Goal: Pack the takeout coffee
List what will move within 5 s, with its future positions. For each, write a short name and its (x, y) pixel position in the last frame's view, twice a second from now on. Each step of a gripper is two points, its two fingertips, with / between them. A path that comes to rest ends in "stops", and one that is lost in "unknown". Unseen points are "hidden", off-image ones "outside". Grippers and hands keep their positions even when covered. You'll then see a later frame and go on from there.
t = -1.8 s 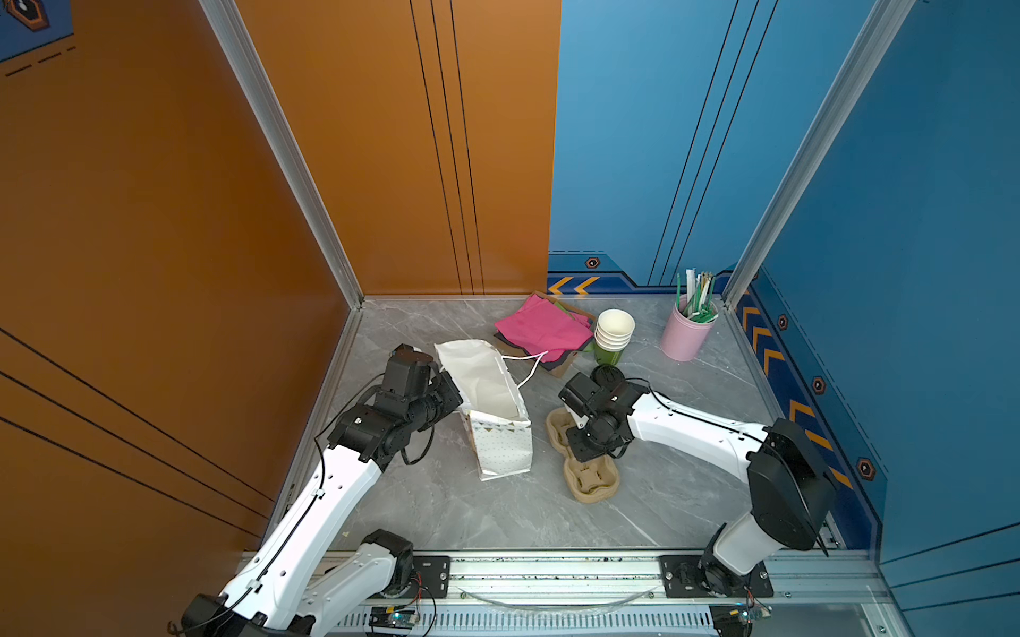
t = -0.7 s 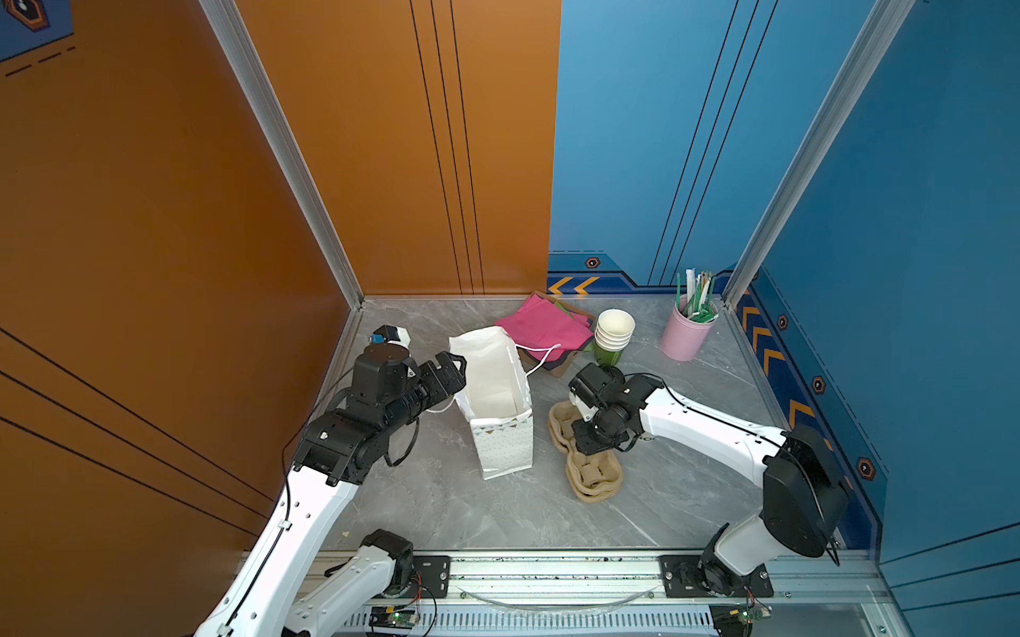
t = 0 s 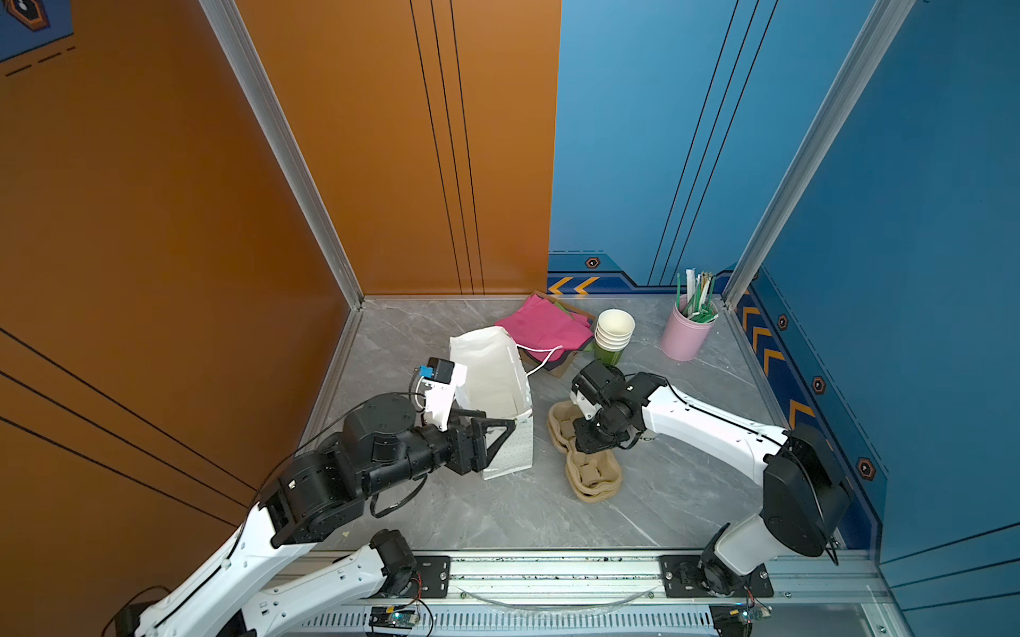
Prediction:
robot's left gripper: (491, 417)/(515, 426) (517, 451)/(547, 465) (516, 447)/(545, 453) (513, 441)/(541, 446) (514, 443)/(542, 447) (514, 443)/(541, 447) (513, 443)/(540, 447) (514, 443)/(541, 446) (515, 443)/(542, 446) (513, 445)/(540, 449) (522, 462)/(546, 465)
robot's right gripper: (578, 448)/(590, 445) (575, 450)/(595, 445) (579, 469)/(599, 449) (584, 505)/(590, 477) (586, 504)/(590, 485) (584, 500)/(587, 488) (584, 496)/(585, 492) (585, 489)/(586, 486) (581, 491)/(582, 489) (578, 487)/(579, 486) (585, 480)/(585, 479)

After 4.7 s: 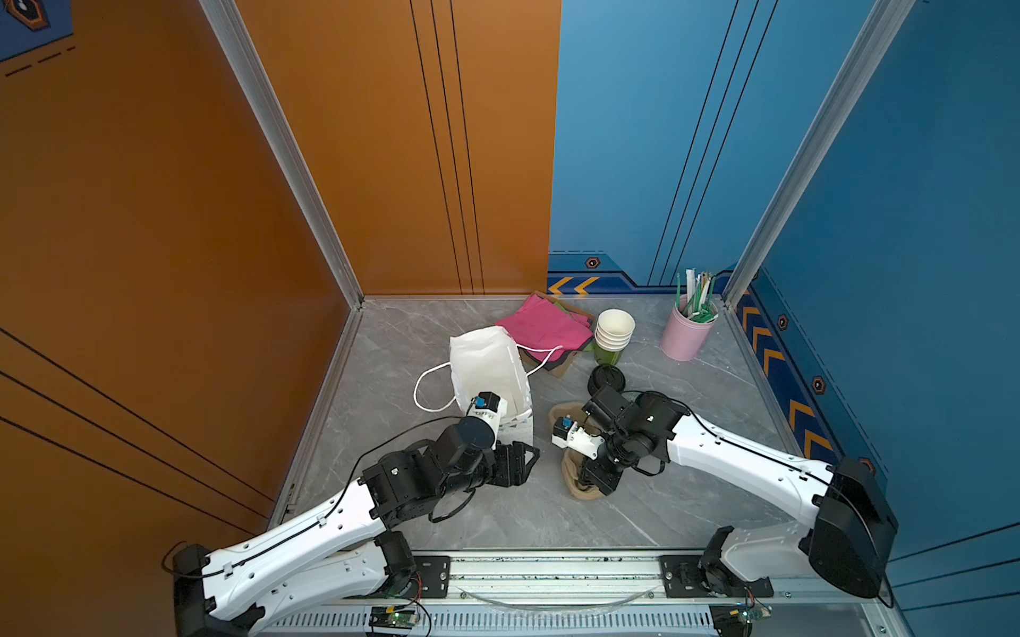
brown pulp cup carrier: (580, 449) (580, 446) (579, 444) (579, 441) (579, 440) (580, 438) (588, 432) stops
robot's right gripper: (582, 482)/(582, 481) (586, 473)/(587, 472) (588, 454)/(589, 453) (597, 469)/(597, 466) (589, 482)/(595, 458) (584, 435)/(610, 411) (583, 434)/(608, 423) (582, 437)/(603, 428) (580, 435)/(597, 428) stops

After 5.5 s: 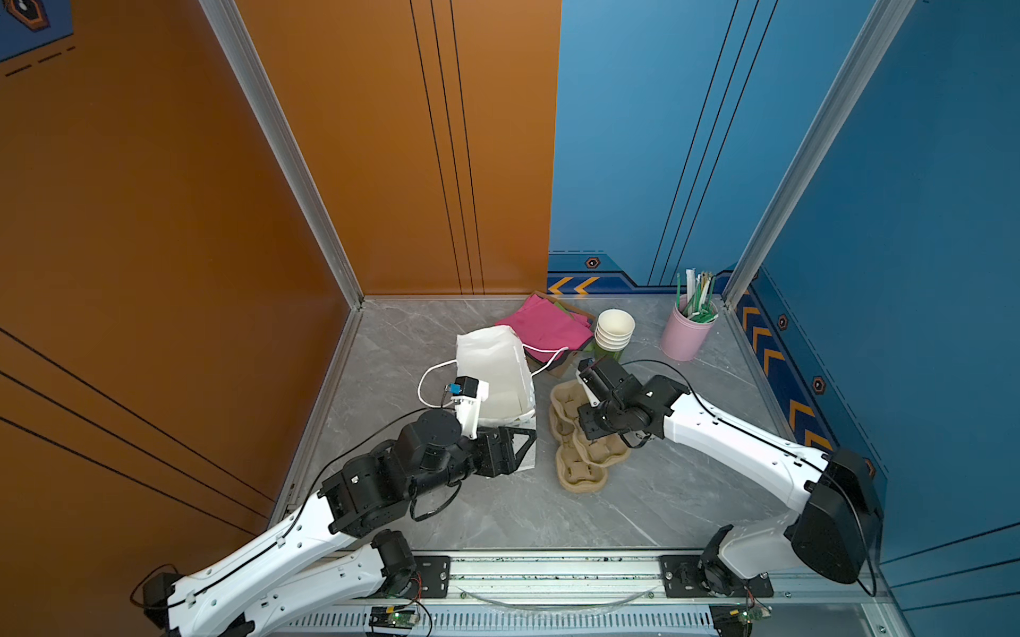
white paper bag with handles: (499, 400) (499, 400) (499, 400) (496, 397) (497, 394) (501, 389) (505, 384) (500, 366) (492, 365) stops
brown pulp cup carrier: (590, 424) (609, 406) (622, 387) (620, 380) (615, 375) (606, 369) (597, 362) (562, 349) (510, 349) (516, 342) (520, 349)
robot's left gripper: (508, 432)/(535, 435) (469, 378)/(503, 379) (462, 329)/(491, 334) (474, 328)/(496, 338) (472, 311)/(496, 323) (476, 322)/(495, 333) (486, 327)/(488, 328) (480, 319)/(480, 319) stops
robot's right gripper: (582, 423)/(594, 420) (601, 406)/(613, 404) (613, 387)/(625, 385) (611, 378)/(623, 377) (609, 378)/(621, 376) (606, 377)/(618, 376) (600, 369)/(612, 368) (550, 345)/(561, 341) (505, 352)/(515, 345) (511, 348)/(520, 340) (515, 353)/(524, 346)

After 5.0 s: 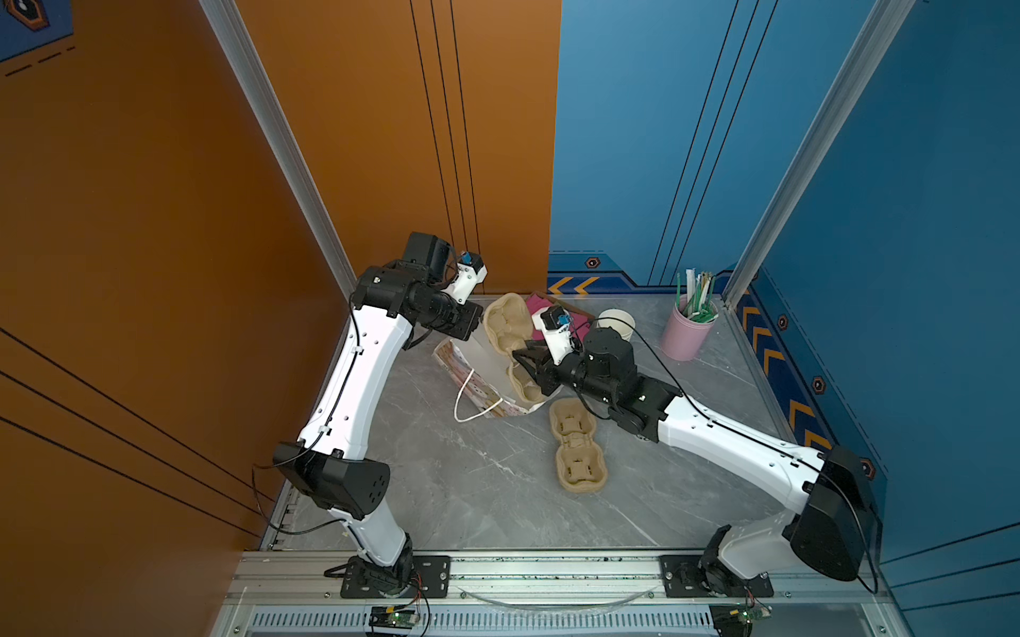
white paper bag with handles: (491, 365) (487, 366) (484, 365) (488, 368) (486, 371) (482, 371) (480, 371) (480, 370) (481, 371) (493, 381) (502, 403)
brown pulp cup carrier: (520, 349) (512, 365) (505, 369) (504, 371) (497, 376) hidden hidden hidden hidden (494, 398) (508, 415)
robot's left gripper: (478, 323)/(478, 323) (476, 321)/(476, 321) (478, 322)/(478, 322) (481, 322)/(481, 322) (483, 324)/(483, 324) (485, 327)/(485, 327) (487, 330)/(487, 330) (484, 331)/(484, 331) (481, 333)/(481, 333) (476, 334)/(476, 334) (473, 348)/(473, 348)
robot's right gripper: (515, 353)/(524, 346) (508, 374)/(516, 365) (502, 375)/(511, 367) (495, 371)/(504, 362) (483, 371)/(492, 363) (467, 369)/(476, 362) (456, 370)/(465, 364) (450, 369)/(459, 362) (456, 381)/(472, 368) (463, 389)/(488, 363) (476, 381)/(508, 346)

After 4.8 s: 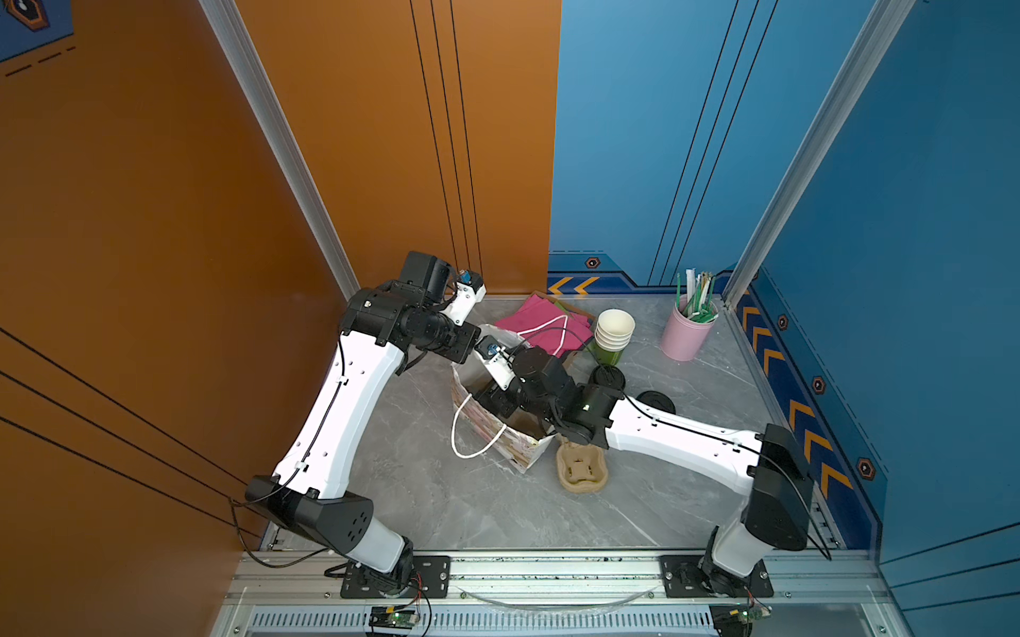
brown pulp cup carrier: (513, 416) (500, 415) (486, 414) stops
robot's left gripper: (474, 342)/(474, 342) (470, 355)/(470, 355) (447, 360)/(451, 361) (424, 356)/(454, 359) (414, 366)/(456, 371) stops
robot's right gripper: (469, 387)/(499, 355) (490, 385)/(524, 348) (583, 348)/(627, 331) (647, 376)/(695, 374) (634, 401)/(677, 397) (636, 407)/(677, 402) (633, 412)/(674, 406) (634, 415)/(675, 410) (628, 409)/(668, 403) (622, 404)/(662, 399) (619, 409)/(658, 402)

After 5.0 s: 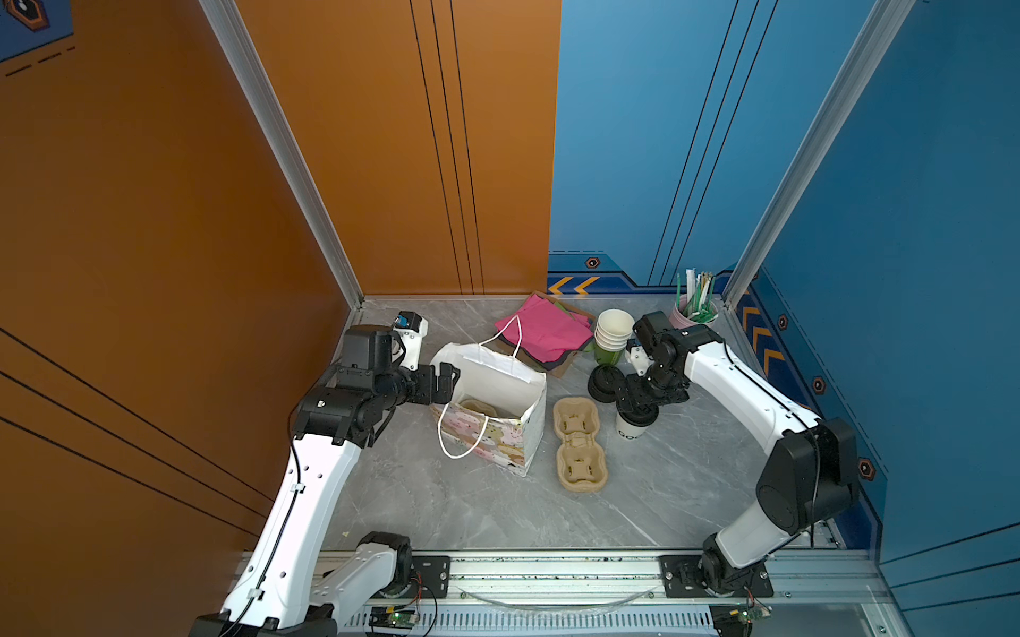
white coffee cup with black lid: (636, 414) (636, 414) (634, 414) (633, 414) (633, 414) (633, 414) (636, 401) (614, 376) (576, 362) (553, 364) (538, 366)
robot's left gripper: (418, 366)/(459, 372) (419, 366)/(460, 372) (419, 367)/(460, 373) (419, 368)/(460, 374) (419, 369)/(460, 374) (419, 369)/(460, 374) (419, 369)/(459, 374) (409, 360)/(448, 361) (425, 361)/(446, 361) (432, 362)/(442, 362) (439, 360)/(439, 360)
robot's right gripper: (619, 409)/(658, 402) (619, 413)/(658, 406) (615, 414)/(653, 407) (614, 417)/(652, 409) (614, 418)/(649, 410) (615, 418)/(648, 410) (618, 407)/(652, 400) (607, 379)/(640, 368) (564, 371)/(595, 352) (547, 378)/(577, 354) (532, 377)/(562, 350)

